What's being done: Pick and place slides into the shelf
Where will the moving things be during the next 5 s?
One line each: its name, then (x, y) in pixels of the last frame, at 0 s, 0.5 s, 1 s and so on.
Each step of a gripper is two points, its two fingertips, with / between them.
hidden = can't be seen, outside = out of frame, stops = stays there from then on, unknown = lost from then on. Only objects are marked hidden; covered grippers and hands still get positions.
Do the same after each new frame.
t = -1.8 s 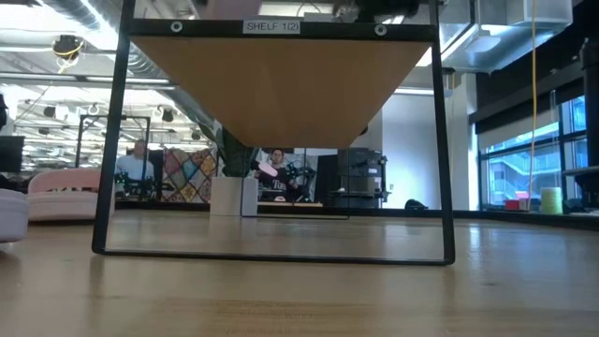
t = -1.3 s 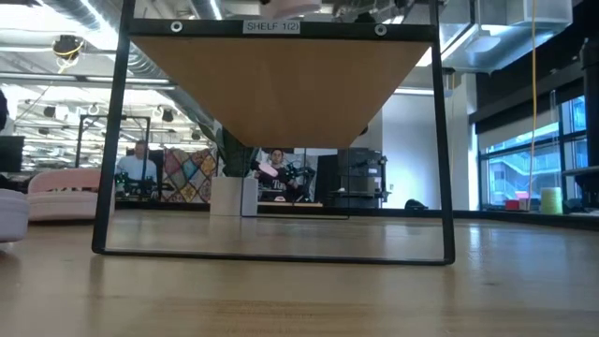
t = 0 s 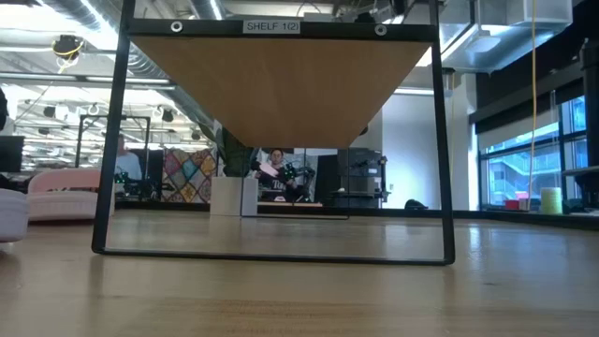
pink slide sandal: hidden hidden hidden hidden hidden (432, 11) (469, 60) (483, 135) (451, 198) (430, 210) (429, 210)
robot's left gripper: outside outside outside outside outside outside (222, 10)/outside (224, 4)/outside stops
robot's right gripper: outside outside outside outside outside (407, 3)/(410, 9) (504, 50)/(508, 55) (531, 91)/(532, 100) (510, 193)/(510, 198) (489, 201)/(492, 207) (496, 167)/(495, 176)

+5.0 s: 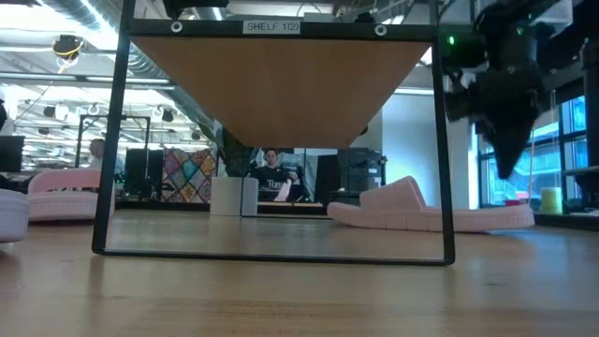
pink slide sandal: (429, 210) (429, 210) (426, 209) (410, 208) (393, 206) (366, 192) (332, 192) (308, 199) (306, 203) stops
robot's left gripper: (224, 4)/outside (224, 5)/outside (222, 8)/outside (216, 18)/outside (218, 27)/(220, 8) (218, 30)/(221, 10) (217, 32)/(220, 12) stops
robot's right gripper: (496, 167)/(495, 176) (499, 169)/(528, 177) (503, 206)/(537, 213) (490, 223)/(499, 227) (464, 209)/(465, 210) (432, 192)/(432, 193) (399, 198)/(399, 199) (371, 206)/(372, 206) (368, 205)/(374, 209) (364, 203)/(379, 213) (403, 175)/(420, 183)

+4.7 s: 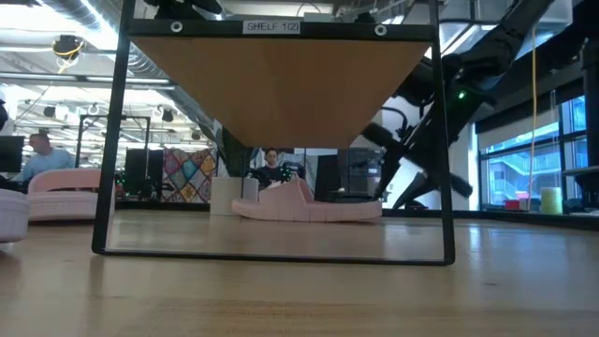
robot's left gripper: (215, 33)/(217, 13) (214, 33)/(217, 13) (211, 40)/(215, 22) (135, 110)/(141, 112) (94, 141)/(98, 152) (72, 163)/(77, 178) (71, 164)/(75, 178) (106, 129)/(114, 137) (185, 71)/(191, 57) (199, 40)/(204, 13) (198, 27)/outside
robot's right gripper: (372, 196)/(387, 205) (419, 146)/(433, 155) (408, 73)/(415, 85) (408, 75)/(415, 85) (409, 77)/(416, 87) (408, 78)/(416, 88) (408, 77)/(416, 88) (408, 78)/(416, 88) (405, 71)/(411, 82) (385, 25)/(383, 38) (334, 12)/(332, 26)

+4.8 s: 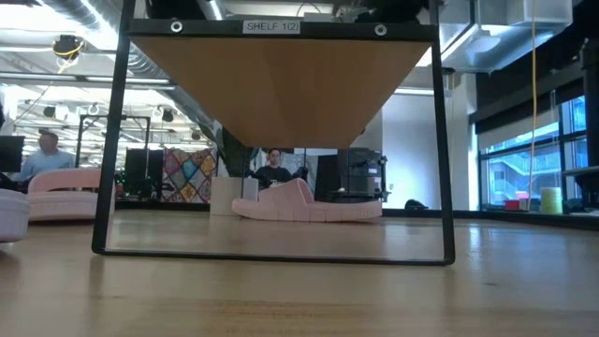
pink slide sandal: (71, 196) (71, 196) (71, 196) (71, 196) (71, 196) (71, 196) (71, 196) (71, 196) (71, 196) (72, 189) (73, 181)
robot's left gripper: (203, 31)/(206, 2) (190, 29)/outside (181, 35)/(178, 3) (181, 35)/(178, 3) (181, 35)/(178, 3) (169, 40)/(169, 11) (116, 82)/(128, 79) (61, 145)/(72, 156) (65, 165)/(75, 178) (61, 178)/(63, 190) (65, 172)/(65, 172)
robot's right gripper: (359, 7)/(355, 22) (314, 56)/(316, 66) (305, 80)/(307, 85) (308, 85)/(309, 88) (310, 92)/(312, 93) (307, 54)/(310, 58) (370, 19)/(372, 25) (381, 49)/(384, 53) stops

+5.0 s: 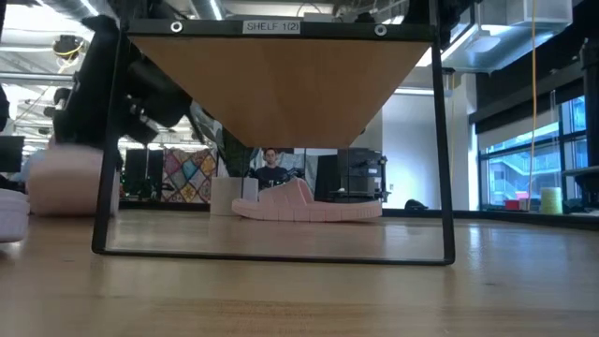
pink slide sandal: (73, 181) (99, 140) (117, 106) (103, 101) (89, 95) (83, 83) (122, 49) (220, 14) (270, 4) (287, 4) (290, 5)
robot's left gripper: (65, 172)/(65, 172) (96, 131)/(96, 131) (102, 119)/(102, 119) (92, 118)/(92, 118) (70, 112)/(70, 112) (47, 103)/(47, 103) (117, 26)/(117, 26) outside outside outside outside
robot's right gripper: (381, 52)/(384, 57) (382, 52)/(384, 57) (382, 52)/(384, 57) (382, 52)/(384, 57) (382, 52)/(384, 57) (382, 52)/(384, 57) (380, 50)/(383, 55) (357, 4)/(361, 23) outside outside outside

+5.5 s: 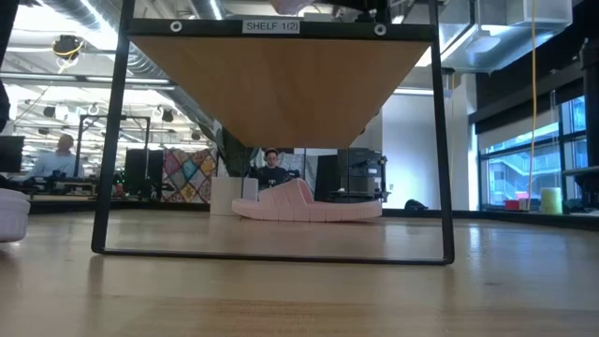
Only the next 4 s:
pink slide sandal: (290, 5) (289, 5) (289, 5) (291, 4) (294, 3) hidden hidden (421, 14) (485, 49)
robot's right gripper: outside outside/(305, 1) outside/(299, 12) outside outside outside outside (451, 14)/(452, 21) (529, 41)/(532, 48)

